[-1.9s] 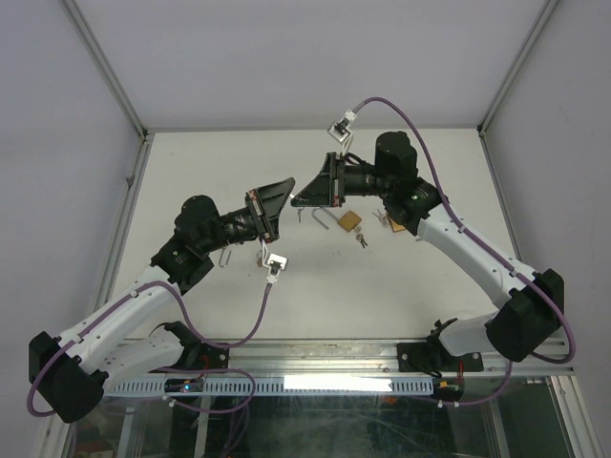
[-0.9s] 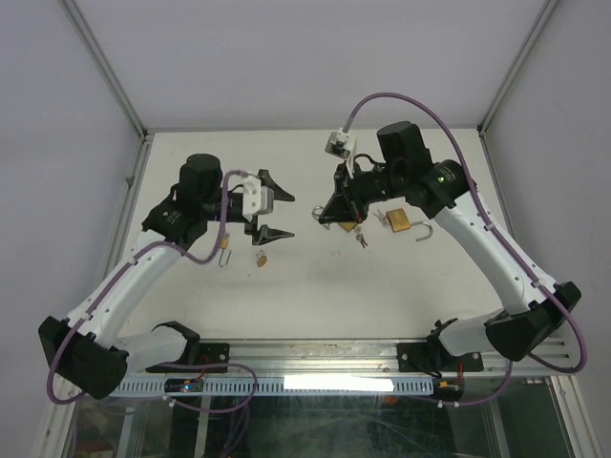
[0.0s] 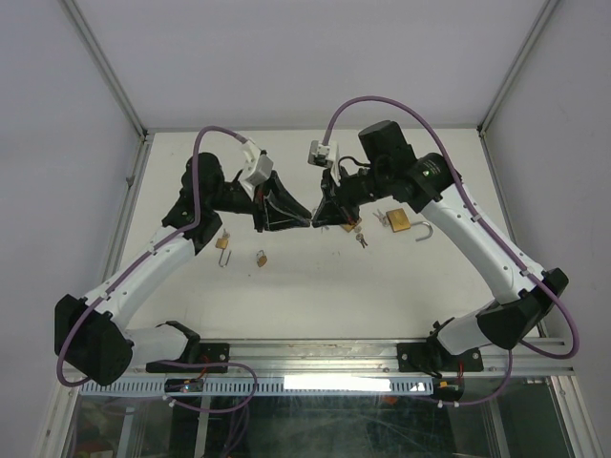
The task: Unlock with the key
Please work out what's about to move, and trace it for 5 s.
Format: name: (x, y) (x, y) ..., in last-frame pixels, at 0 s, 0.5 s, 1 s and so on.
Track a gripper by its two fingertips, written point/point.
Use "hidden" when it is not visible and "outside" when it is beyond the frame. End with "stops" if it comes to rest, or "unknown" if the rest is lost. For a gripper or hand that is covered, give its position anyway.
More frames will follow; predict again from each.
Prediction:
small silver keys on a ring: (318, 224) (318, 222) (316, 218) (315, 213) (315, 212) (316, 213) (316, 211) (317, 203) (320, 205) (325, 207) (333, 213)
robot's left gripper: (312, 217)/(311, 223) (311, 217)/(311, 221) (308, 210)/(309, 211) (309, 208)/(309, 209) (310, 204)/(310, 205) (310, 204)/(311, 205) (311, 201)/(311, 202) (311, 197)/(311, 198) (312, 195)/(313, 196) (302, 183)/(307, 209) (262, 194)/(282, 215)
robot's right gripper: (314, 222)/(314, 222) (313, 221)/(313, 220) (309, 225)/(313, 209) (317, 213)/(324, 188) (312, 207)/(313, 199) (313, 206)/(313, 205) (314, 208)/(315, 200) (314, 205)/(315, 194) (314, 198)/(314, 198) (320, 202)/(320, 201) (331, 210)/(331, 210)

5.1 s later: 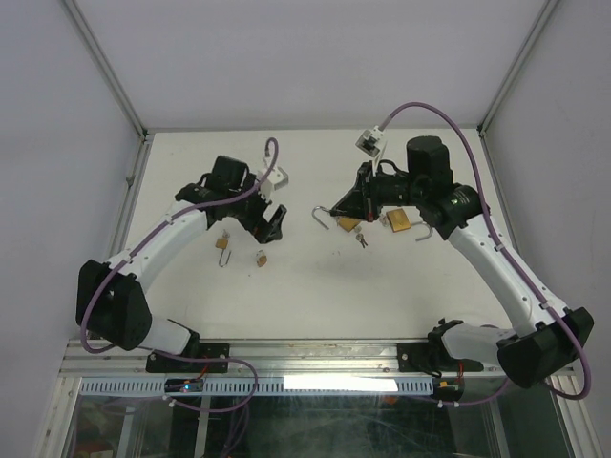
small brass padlock: (262, 259) (262, 259) (262, 259) (265, 257) (273, 254) (292, 186) (303, 165) (307, 163) (309, 163) stops
small silver keys on a ring: (334, 215) (335, 216) (335, 217) (335, 217) (336, 217) (336, 193) (338, 173) (338, 170) (338, 173) stops
robot's left gripper: (262, 214)/(281, 236) (254, 244)/(272, 265) (258, 253)/(268, 263) (260, 262)/(263, 264) (271, 258)/(272, 260) (300, 184)/(300, 187) (309, 161)/(308, 164) (314, 164)/(313, 167) (318, 168)/(317, 172) stops
robot's right gripper: (332, 211)/(332, 211) (333, 215)/(333, 214) (333, 215)/(333, 214) (333, 215)/(334, 214) (334, 213)/(334, 213) (333, 184)/(333, 184) (334, 168)/(334, 168) (335, 166)/(335, 166) (337, 173)/(337, 172) stops

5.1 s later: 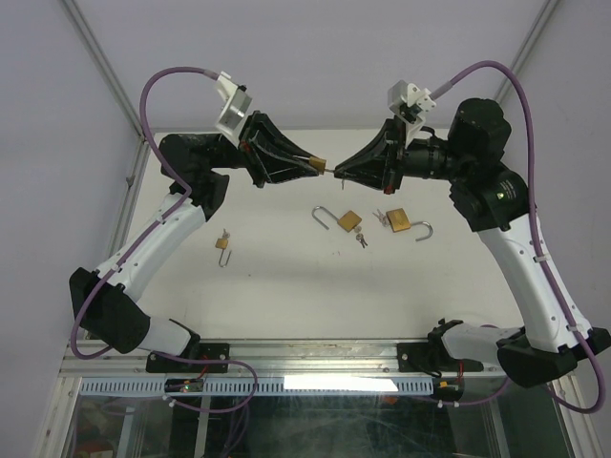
small brass padlock: (312, 163) (313, 162) (315, 159) (316, 156) (319, 158) (315, 166) (321, 180) stops
small silver keys on a ring: (339, 176) (340, 173) (340, 170) (341, 168) (338, 166) (333, 179) (337, 191) stops
robot's left gripper: (321, 166)/(320, 169) (321, 165)/(320, 168) (323, 162)/(322, 165) (324, 160)/(324, 163) (328, 162)/(328, 165) (322, 171)/(322, 174) (326, 183)/(326, 186) (331, 185)/(331, 188) (331, 185)/(331, 188) (330, 184)/(330, 188) (332, 179)/(329, 197)
robot's right gripper: (335, 170)/(335, 170) (336, 168)/(336, 167) (337, 164)/(337, 163) (336, 163)/(336, 163) (331, 161)/(331, 160) (323, 172)/(323, 172) (329, 195)/(334, 183) (329, 198)/(332, 184) (330, 191)/(330, 190) stops

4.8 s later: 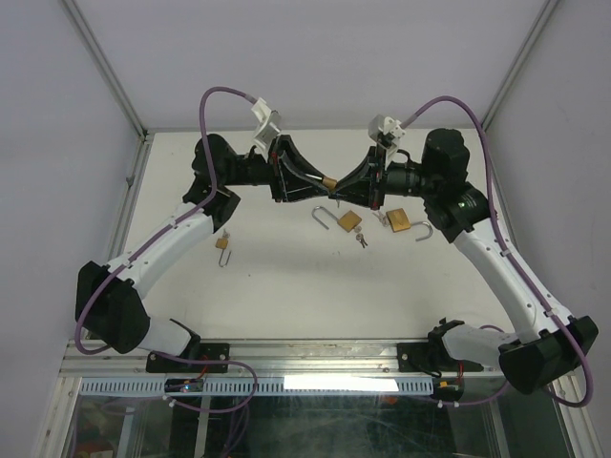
small brass padlock: (324, 181) (320, 177) (321, 179) (319, 188) (310, 205) (293, 222) (277, 228) hidden (287, 235) (287, 250) (289, 245)
small silver keys on a ring: (338, 195) (339, 190) (337, 191) (336, 196) (329, 208) (307, 225) (289, 224) (288, 208) (290, 229) (297, 248) (301, 247)
robot's left gripper: (331, 183)/(331, 190) (317, 166)/(314, 190) (311, 174)/(310, 176) (307, 189)/(307, 191) (303, 205)/(303, 205) (290, 227)/(290, 228) (267, 214)/(267, 215) (276, 222)/(276, 223) (283, 241)/(283, 242) (283, 259)/(283, 261) (287, 241)/(287, 242)
robot's right gripper: (328, 192)/(328, 191) (330, 187)/(330, 186) (331, 187)/(331, 186) (328, 194)/(328, 193) (326, 200)/(327, 202) (341, 193)/(357, 202) (345, 198)/(363, 205) stops

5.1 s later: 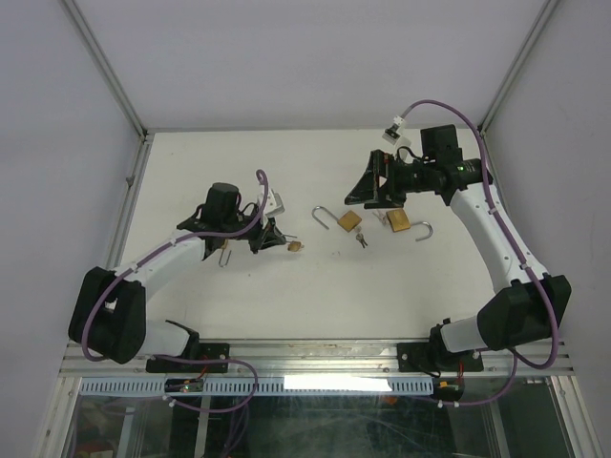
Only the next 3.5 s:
small brass padlock: (290, 243) (274, 221) (266, 204) hidden (279, 226) stops
small silver keys on a ring: (302, 247) (286, 223) hidden (281, 199) (284, 215) stops
robot's left gripper: (285, 240)/(285, 241) (270, 218)/(271, 219) (256, 186)/(257, 187) (277, 221)/(277, 222) (279, 225)/(279, 247) (268, 237)/(274, 270) (171, 219)/(201, 215) (153, 241)/(184, 230)
robot's right gripper: (346, 201)/(364, 205) (346, 202)/(364, 205) (347, 203)/(364, 206) (347, 204)/(365, 207) (347, 204)/(365, 207) (362, 187)/(385, 189) (438, 187)/(466, 204) (455, 229)/(476, 254)

